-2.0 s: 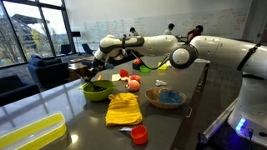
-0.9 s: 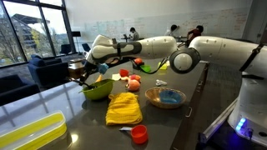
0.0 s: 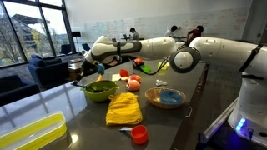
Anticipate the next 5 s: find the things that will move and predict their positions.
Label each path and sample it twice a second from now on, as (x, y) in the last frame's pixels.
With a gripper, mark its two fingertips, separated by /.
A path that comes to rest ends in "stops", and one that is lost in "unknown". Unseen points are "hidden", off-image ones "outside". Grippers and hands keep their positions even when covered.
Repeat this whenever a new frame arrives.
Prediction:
gripper: (76, 83)/(75, 84) (77, 81)/(75, 84) (82, 81)/(80, 86) (83, 78)/(80, 82) (81, 79)/(78, 83) (85, 84)/(82, 87) (86, 89)/(84, 90) (85, 90)/(84, 91) (86, 86)/(83, 88) (88, 83)/(83, 88) (81, 83)/(76, 88)

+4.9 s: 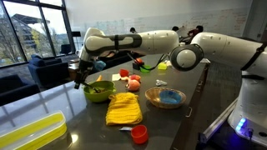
gripper: (83, 84)/(78, 88) (78, 80)/(73, 86) (84, 76)/(77, 82) (88, 77)/(80, 82) (91, 78)/(84, 84) (91, 80)/(84, 86) (91, 82)/(86, 87) (89, 83)/(87, 84) (88, 84)/(83, 87) (86, 85)/(80, 92) (84, 82)/(78, 88)

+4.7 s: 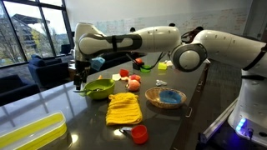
gripper: (84, 83)/(79, 90) (82, 82)/(77, 88) (75, 87)/(71, 95) (80, 85)/(75, 94) (83, 86)/(79, 93) (84, 86)/(80, 92) (85, 86)/(80, 93) (87, 86)/(82, 94) (87, 91)/(84, 95) (85, 92)/(84, 93) (83, 91)/(83, 91)

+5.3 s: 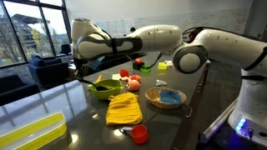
green bowl: (105, 89) (104, 89) (100, 86) (101, 86) (105, 85) stops
black spoon: (90, 83) (90, 76) (86, 73) (82, 75) (79, 76) (79, 74) (87, 74) (98, 73) (107, 66) (108, 63) (105, 63)
gripper: (82, 83)/(81, 83) (83, 71)/(83, 71) (82, 68)/(81, 68) (77, 69)/(76, 69) (70, 69)/(70, 69) (74, 65)/(73, 65) (83, 63)/(82, 63) (96, 65)/(95, 65) (106, 59)/(105, 59) (113, 42)/(112, 42) (115, 41)/(115, 41)

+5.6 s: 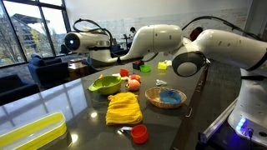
black spoon: (101, 63) (89, 64) (79, 65) (80, 66) (81, 67) (93, 68) (101, 68) (103, 71) (103, 76) (98, 77) (95, 77)
gripper: (100, 46)/(100, 46) (82, 48)/(82, 48) (74, 54)/(73, 54) (74, 60)/(73, 60) (78, 58)/(77, 58) (89, 59)/(88, 59) (100, 61)/(99, 61) (103, 62)/(102, 63) (103, 70)/(102, 71) (93, 71)/(93, 71) (88, 73)/(87, 73)

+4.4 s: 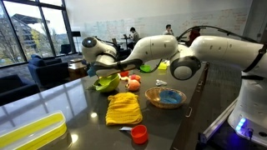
green bowl: (106, 83) (105, 82) (108, 81) (103, 82) (103, 82) (104, 82) (102, 83) (100, 83) (98, 84) stops
black spoon: (98, 77) (95, 77) (94, 75) (96, 74) (101, 75) (107, 74) (110, 72) (110, 69) (103, 66) (97, 64) (92, 65)
gripper: (96, 71)/(95, 71) (88, 73)/(87, 73) (90, 73)/(89, 73) (93, 71)/(92, 72) (99, 70)/(98, 70) (105, 68)/(105, 69) (108, 64)/(108, 64) (107, 61)/(107, 61) (98, 58)/(98, 58) (94, 53)/(94, 54) (89, 58)/(89, 58)

